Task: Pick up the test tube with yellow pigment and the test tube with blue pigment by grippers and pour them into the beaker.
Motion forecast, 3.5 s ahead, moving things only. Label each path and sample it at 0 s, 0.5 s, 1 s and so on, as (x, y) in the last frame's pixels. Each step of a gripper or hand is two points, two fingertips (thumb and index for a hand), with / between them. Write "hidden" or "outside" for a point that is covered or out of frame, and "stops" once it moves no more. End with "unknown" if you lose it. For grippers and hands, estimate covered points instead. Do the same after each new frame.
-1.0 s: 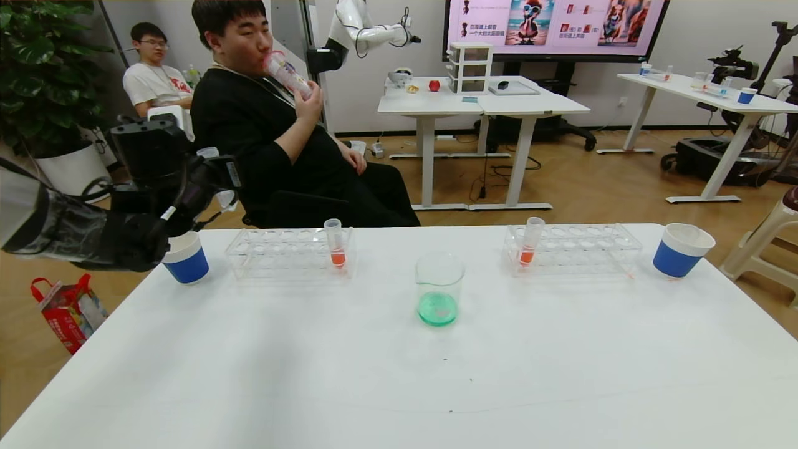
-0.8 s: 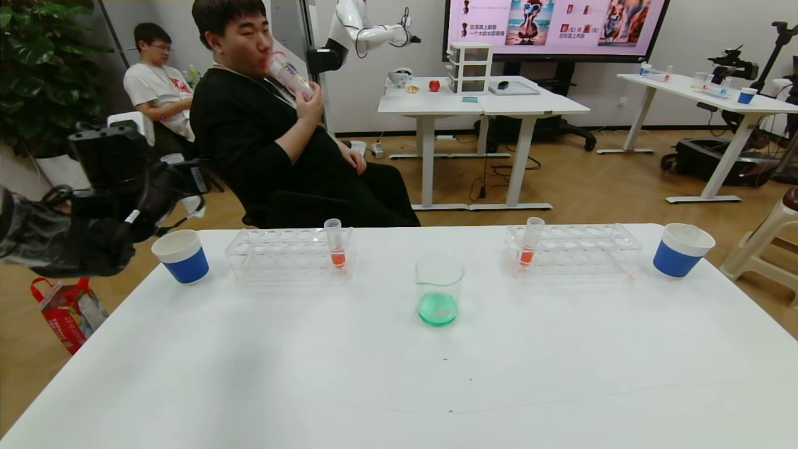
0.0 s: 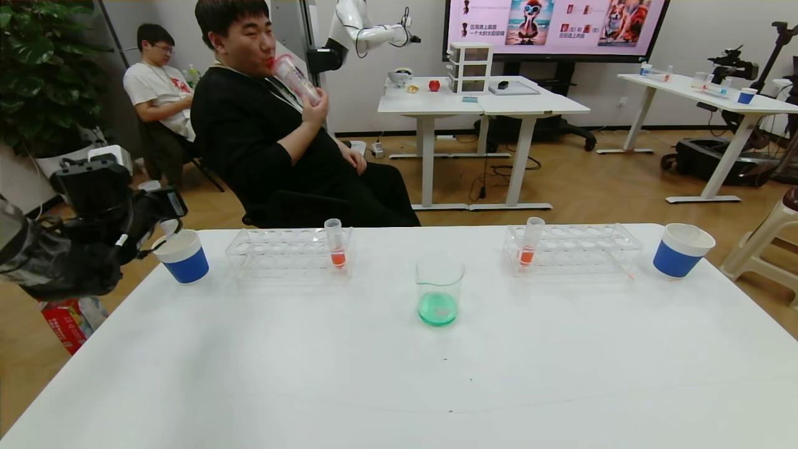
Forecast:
empty clear test tube: (163, 212) (174, 230) (180, 239) (190, 249) stops
left gripper: (152, 202)/(176, 200) (162, 219)/(186, 216) (168, 226)/(192, 222) (156, 211)/(201, 204) (192, 172)/(239, 167) (232, 131)/(279, 129) (128, 103)/(164, 100) outside
human hand on the left: (304, 95)/(318, 89) (319, 107)/(329, 105) (315, 107)/(328, 104) (312, 110)/(324, 101) (311, 110)/(321, 102) stops

